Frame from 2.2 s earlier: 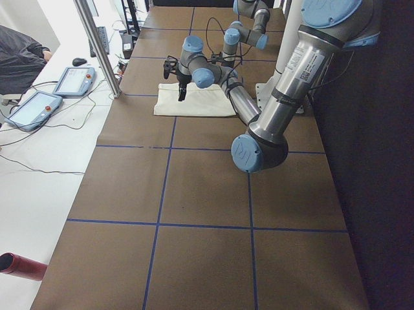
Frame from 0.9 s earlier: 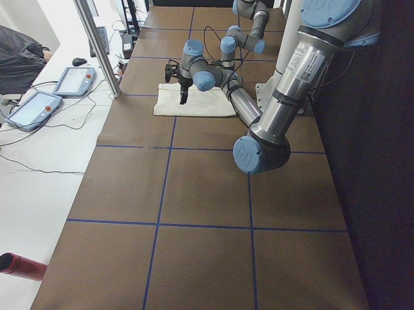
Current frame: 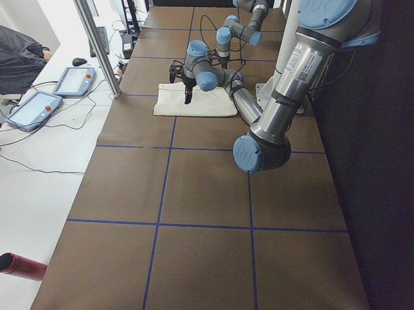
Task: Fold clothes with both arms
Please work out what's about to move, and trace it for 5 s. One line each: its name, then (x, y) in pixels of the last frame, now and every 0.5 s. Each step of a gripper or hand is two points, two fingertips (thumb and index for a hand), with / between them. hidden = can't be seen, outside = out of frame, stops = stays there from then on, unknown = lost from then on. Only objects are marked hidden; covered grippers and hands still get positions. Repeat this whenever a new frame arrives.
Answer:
robot's right gripper: (224, 77)/(223, 67) (215, 76)/(213, 66) (213, 87)/(211, 77) (217, 88)/(215, 78) (218, 87)/(216, 77) (217, 85)/(215, 75) (215, 75)/(214, 65) (209, 73)/(208, 64) (194, 82)/(193, 72) (182, 83)/(182, 73) (174, 77)/(174, 67)

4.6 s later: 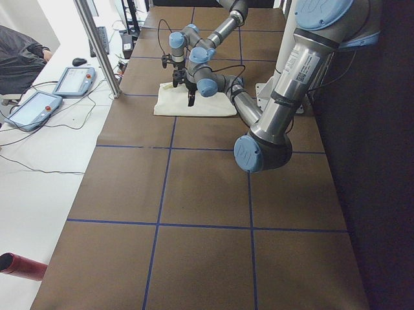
robot's left gripper: (190, 106)/(190, 92) (190, 105)/(190, 91) (198, 103)/(196, 90) (223, 101)/(218, 89) (233, 111)/(226, 101) (236, 117)/(228, 108) (235, 118)/(229, 111) (233, 114)/(232, 114) (235, 109)/(235, 108) (237, 106)/(236, 106) (237, 106)/(237, 106)
robot's right gripper: (181, 83)/(180, 73) (173, 76)/(173, 66) (171, 74)/(171, 65) (183, 68)/(183, 61) (190, 69)/(190, 62) (191, 70)/(191, 63) (191, 70)/(191, 63) (191, 70)/(191, 63) (200, 73)/(200, 66) (221, 84)/(226, 77) (231, 89)/(238, 83)

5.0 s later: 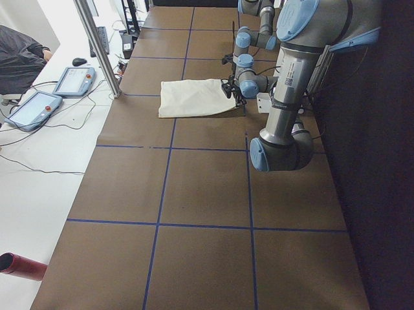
cream cloth garment: (198, 98) (198, 98) (199, 98) (199, 98) (199, 98) (201, 97) (209, 96) (213, 96) (205, 97) (198, 98) (197, 98)
robot's left gripper: (237, 106)/(237, 106) (238, 106)/(238, 105) (238, 106)/(238, 106) (238, 106)/(238, 106) (238, 106)/(238, 105) (240, 101)/(240, 101) (255, 94)/(255, 93) (250, 89)/(250, 89) (209, 94)/(209, 93) (190, 104)/(189, 103) (184, 106)/(182, 95)
robot's right gripper: (231, 89)/(238, 83) (231, 89)/(239, 83) (232, 89)/(238, 84) (232, 88)/(236, 85) (233, 87)/(233, 86) (236, 84)/(236, 84) (252, 79)/(253, 79) (239, 73)/(239, 73) (207, 70)/(208, 70) (189, 78)/(190, 78) (179, 73)/(185, 70)

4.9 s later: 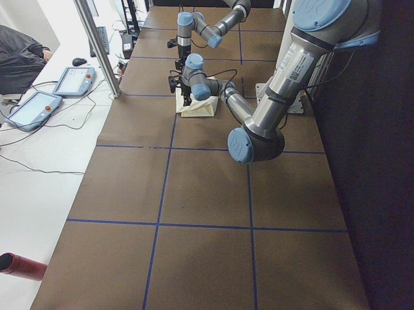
person's hand: (50, 55)/(49, 60) (47, 56)/(48, 60) (44, 57)/(47, 61) (42, 59)/(46, 62) (41, 60)/(46, 63) stops
robot's left gripper: (185, 105)/(183, 97) (191, 105)/(189, 91) (202, 109)/(198, 95) (207, 108)/(204, 94) (216, 109)/(214, 95) (230, 110)/(228, 96) (227, 107)/(226, 93) (203, 110)/(205, 95) (173, 121)/(177, 106) (148, 163)/(159, 147) (153, 202)/(165, 182)
robot's right gripper: (181, 76)/(186, 73) (177, 70)/(185, 65) (175, 66)/(182, 61) (174, 64)/(182, 60) (173, 63)/(181, 59) (172, 62)/(180, 58) (172, 61)/(179, 57) (171, 52)/(177, 48) (176, 31)/(179, 25) (193, 10)/(193, 4) (204, 6)/(202, 1)

